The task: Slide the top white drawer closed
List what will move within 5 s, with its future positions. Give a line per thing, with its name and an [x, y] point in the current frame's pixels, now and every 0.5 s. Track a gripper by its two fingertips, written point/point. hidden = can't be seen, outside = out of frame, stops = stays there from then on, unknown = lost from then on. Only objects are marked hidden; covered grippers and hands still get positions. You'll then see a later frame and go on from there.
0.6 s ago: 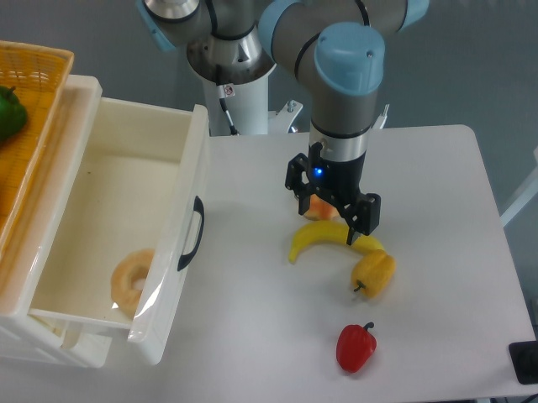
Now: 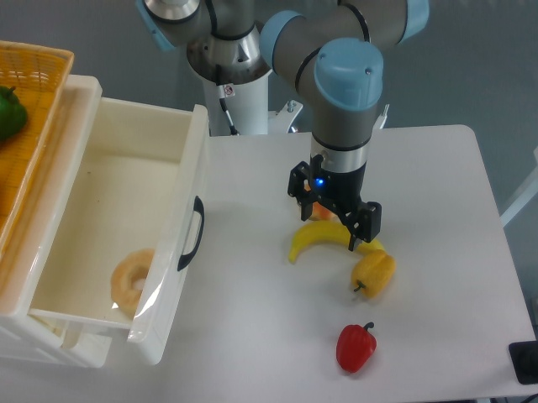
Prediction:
white drawer with black handle: [119, 228] [119, 228] [119, 228] [119, 228] [119, 228] [119, 228] [118, 228] [117, 228] [109, 226] [100, 224] [85, 222]
tan ring doughnut: [137, 283] [137, 283] [137, 283] [137, 283] [137, 283] [137, 283] [136, 282] [134, 282] [126, 281] [117, 279] [104, 277]
gripper: [351, 247]/[307, 219] [348, 250]/[301, 227] [339, 254]/[292, 234] [299, 271]/[253, 254] [281, 277]/[234, 263] [270, 277]/[224, 262] [266, 276]/[220, 261] [258, 276]/[211, 260] [251, 276]/[204, 259] [241, 276]/[195, 259] [227, 276]/[180, 256]

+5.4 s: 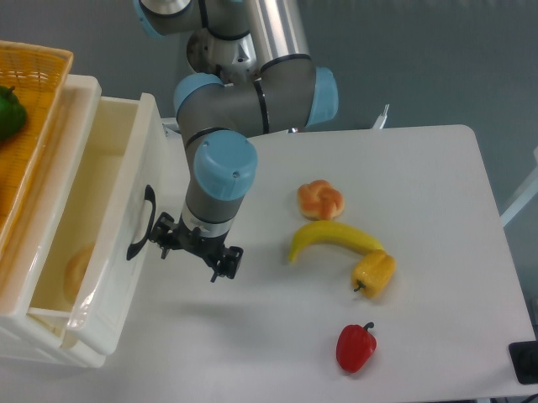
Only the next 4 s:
white drawer with black handle: [71, 220] [56, 217] [44, 216] [37, 215] stops
tan ring doughnut: [90, 275] [74, 272] hidden hidden hidden hidden hidden hidden hidden
gripper: [212, 276]/[166, 255] [194, 278]/[150, 255] [182, 279]/[138, 254] [176, 278]/[132, 253] [174, 278]/[131, 252] [172, 278]/[129, 252] [173, 278]/[130, 252] [215, 287]/[171, 260] [282, 286]/[243, 254]

